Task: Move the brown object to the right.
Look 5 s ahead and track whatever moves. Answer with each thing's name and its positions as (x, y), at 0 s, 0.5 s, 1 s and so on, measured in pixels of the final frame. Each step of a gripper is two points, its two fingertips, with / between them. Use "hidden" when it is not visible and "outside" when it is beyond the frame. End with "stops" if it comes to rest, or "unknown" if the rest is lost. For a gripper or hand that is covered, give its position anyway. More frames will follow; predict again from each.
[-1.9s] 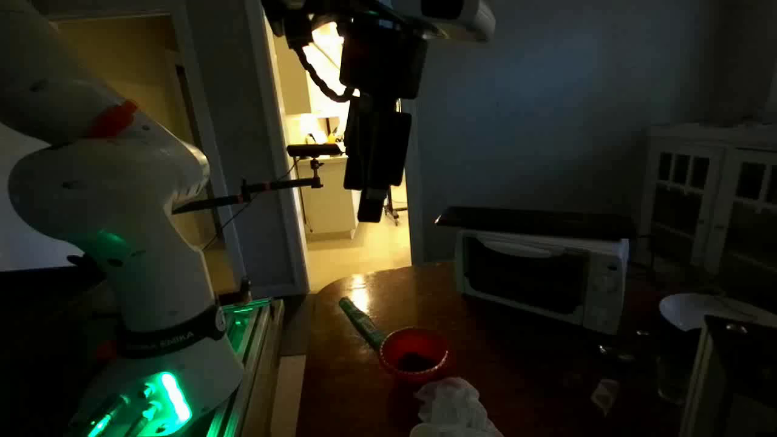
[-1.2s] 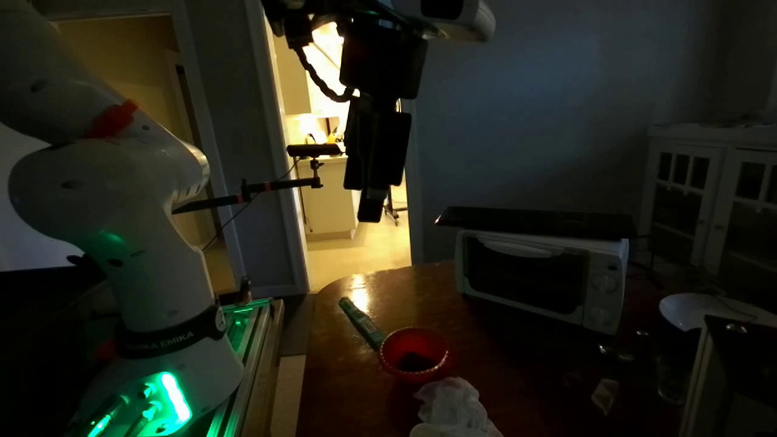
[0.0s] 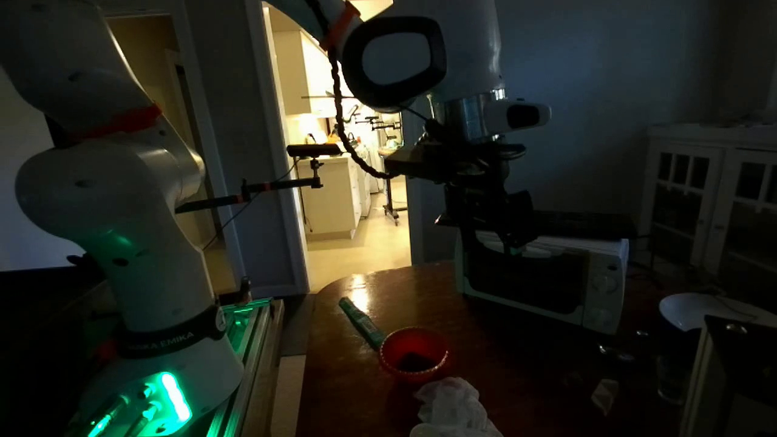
gripper: (514, 269)/(472, 250) (529, 292)/(490, 270) (535, 293)/(495, 270) (538, 308)/(501, 283) (570, 341)/(531, 313) (584, 370)/(544, 339) (579, 382)/(550, 359) (582, 386)/(552, 361) (581, 389)/(556, 367) (575, 384)/(563, 374) (580, 371)/(571, 362)

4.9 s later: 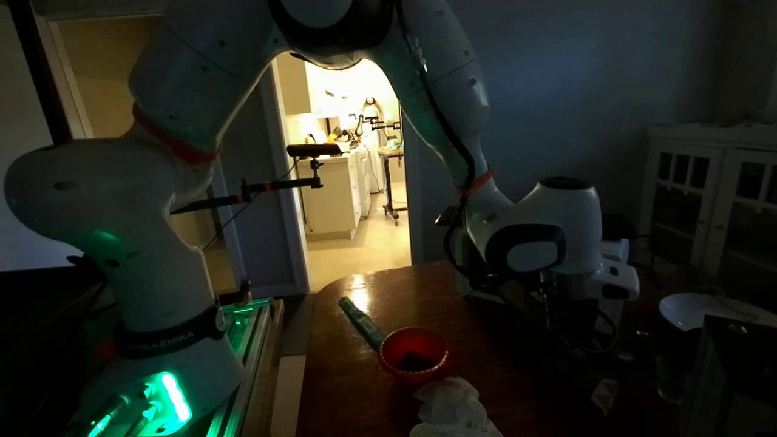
small brown object: (575, 375) (572, 345) (567, 312) (554, 318) (535, 355) (516, 422) hidden hidden hidden hidden hidden
gripper: (580, 375)/(571, 366) (572, 343)/(563, 334) (576, 313)/(567, 304) (558, 296)/(551, 287) (548, 361)/(544, 348) (529, 436)/(534, 419) outside outside outside outside outside

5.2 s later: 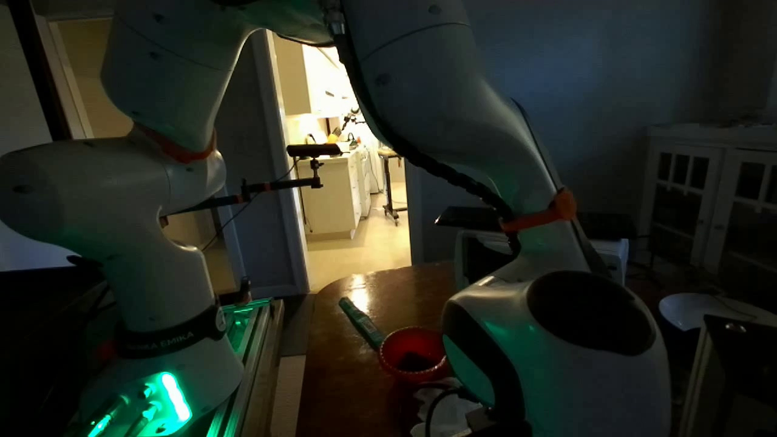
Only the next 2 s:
gripper: outside outside outside/(567, 410) (554, 341)/(542, 295) (522, 252)/(502, 223)

